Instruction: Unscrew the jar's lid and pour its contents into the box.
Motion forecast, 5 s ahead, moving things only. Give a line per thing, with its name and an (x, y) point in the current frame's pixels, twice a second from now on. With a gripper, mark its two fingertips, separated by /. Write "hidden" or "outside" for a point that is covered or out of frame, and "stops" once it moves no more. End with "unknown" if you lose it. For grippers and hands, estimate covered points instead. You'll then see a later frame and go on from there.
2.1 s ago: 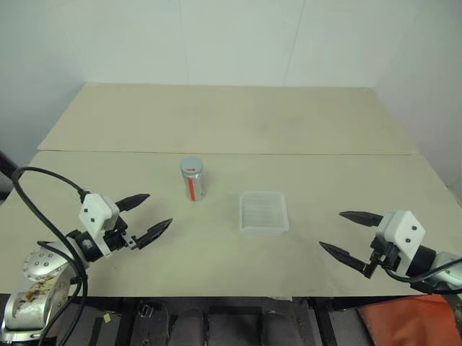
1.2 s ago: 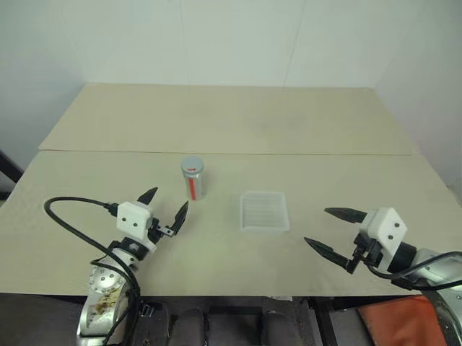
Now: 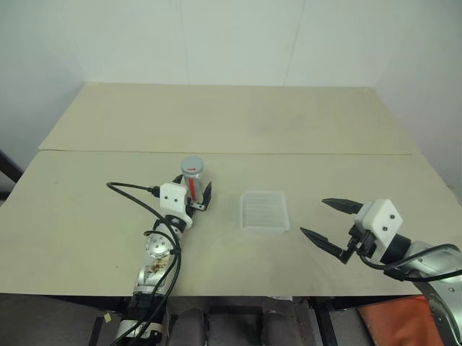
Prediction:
silver jar with red stripe: (193, 182) (195, 182) (196, 182) (228, 175) (240, 177) (241, 179) (242, 178) (242, 181) (244, 189) (245, 195) (248, 196)
grey lid with red mark: (191, 165) (193, 165) (193, 164) (228, 152) (243, 154) (244, 155) (243, 153) (243, 157) (244, 169) (246, 176) (249, 177)
left gripper: (183, 174)/(212, 182) (186, 172)/(208, 175) (188, 171)/(206, 172) (226, 163)/(239, 175) (238, 167)/(253, 177) (239, 169)/(253, 180) (240, 168)/(254, 179) (240, 172)/(254, 183) (242, 176)/(256, 193) (243, 181)/(259, 198) (246, 183)/(262, 200)
right gripper: (321, 200)/(300, 228) (322, 200)/(300, 228) (320, 174)/(295, 201) (273, 143)/(242, 166) (251, 140)/(219, 161) (252, 139)/(221, 159) (250, 141)/(224, 159) (249, 146)/(227, 162) (245, 155)/(231, 179) (240, 161)/(239, 190) (245, 164)/(246, 197)

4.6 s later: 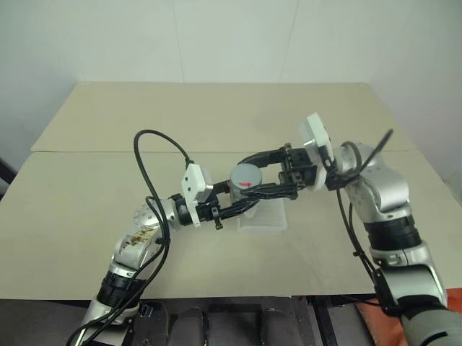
silver jar with red stripe: (245, 196) (249, 196) (253, 197) (250, 185) (248, 182) (246, 184) (244, 187) (246, 191) (248, 196) stops
grey lid with red mark: (246, 177) (250, 177) (253, 178) (250, 164) (248, 160) (246, 162) (245, 166) (246, 172) (248, 177) (246, 178) (244, 178)
left gripper: (243, 182)/(260, 199) (247, 183)/(262, 200) (250, 183)/(265, 200) (246, 172)/(262, 187) (244, 168)/(261, 181) (243, 171)/(259, 185) (241, 174)/(256, 190) (243, 178)/(258, 195) (245, 182)/(263, 200) stops
right gripper: (238, 164)/(240, 192) (247, 164)/(248, 198) (256, 164)/(256, 205) (253, 143)/(230, 176) (257, 145)/(231, 171) (255, 149)/(232, 174) (251, 153)/(232, 178) (248, 159)/(237, 185) (245, 163)/(244, 192) (239, 163)/(247, 193) (239, 160)/(249, 192)

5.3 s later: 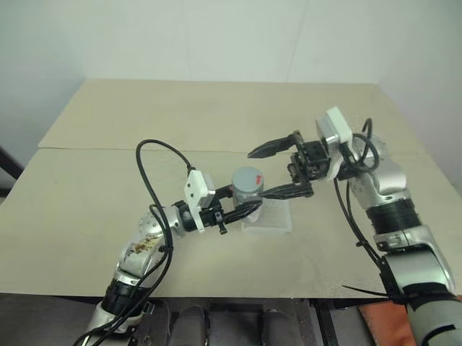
right gripper: (248, 156)/(258, 194) (257, 147)/(247, 189) (245, 148)/(230, 187) (244, 145)/(227, 181) (258, 148)/(240, 184) (270, 149)/(251, 185) (267, 147)/(249, 185) (255, 146)/(237, 181) (251, 148)/(234, 181) (260, 150)/(243, 184) (265, 151)/(248, 187)

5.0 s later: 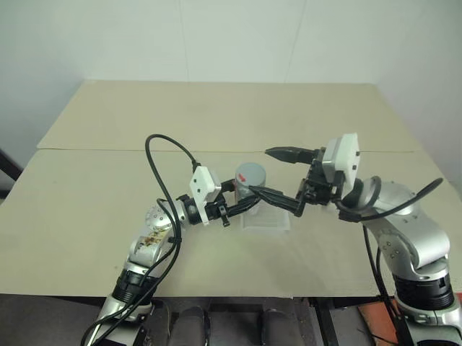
silver jar with red stripe: (249, 193) (250, 194) (251, 195) (251, 195) (251, 195) (250, 196) (250, 196) (248, 200) (234, 185) (228, 178) (224, 174)
grey lid with red mark: (250, 175) (252, 177) (253, 177) (253, 177) (253, 177) (251, 179) (251, 179) (253, 170) (321, 216) (334, 227) (336, 228)
left gripper: (246, 180)/(262, 196) (248, 180)/(263, 197) (248, 181)/(264, 197) (248, 181)/(264, 197) (248, 181)/(264, 197) (247, 182)/(263, 199) (247, 182)/(263, 199) (245, 187)/(261, 204) (233, 175)/(246, 191) (229, 167)/(240, 185) (227, 163)/(237, 183)
right gripper: (265, 151)/(248, 187) (255, 157)/(242, 187) (251, 160)/(239, 188) (251, 161)/(240, 189) (252, 161)/(240, 190) (251, 163)/(240, 191) (251, 163)/(240, 190) (254, 155)/(242, 181) (326, 207)/(309, 216) (346, 215)/(325, 229) (357, 208)/(334, 236)

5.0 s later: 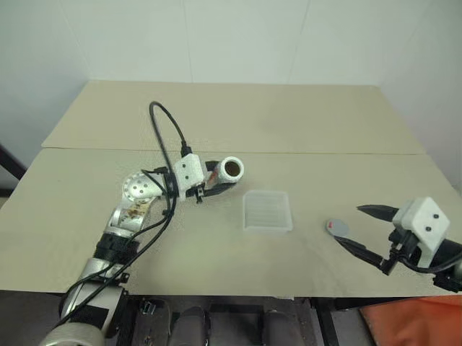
silver jar with red stripe: (224, 174) (254, 163) (269, 171) (268, 171) (251, 162) (252, 156) (269, 174) (262, 163) (226, 163) (196, 177) (194, 182)
left gripper: (227, 163)/(237, 183) (256, 166)/(262, 150) (278, 177)/(282, 170) (274, 175)/(280, 173) (250, 156)/(259, 165) (254, 160)/(258, 144) (276, 180)/(281, 173) (263, 169)/(271, 152) (221, 156)/(237, 165) (190, 169)/(207, 174) (183, 173)/(207, 181)
right gripper: (357, 208)/(334, 236) (347, 206)/(324, 234) (347, 206)/(321, 232) (345, 204)/(319, 230) (344, 203)/(318, 229) (343, 204)/(318, 229) (344, 206)/(318, 230) (344, 207)/(318, 231) (342, 205)/(316, 229) (337, 204)/(313, 229) (336, 204)/(313, 229)

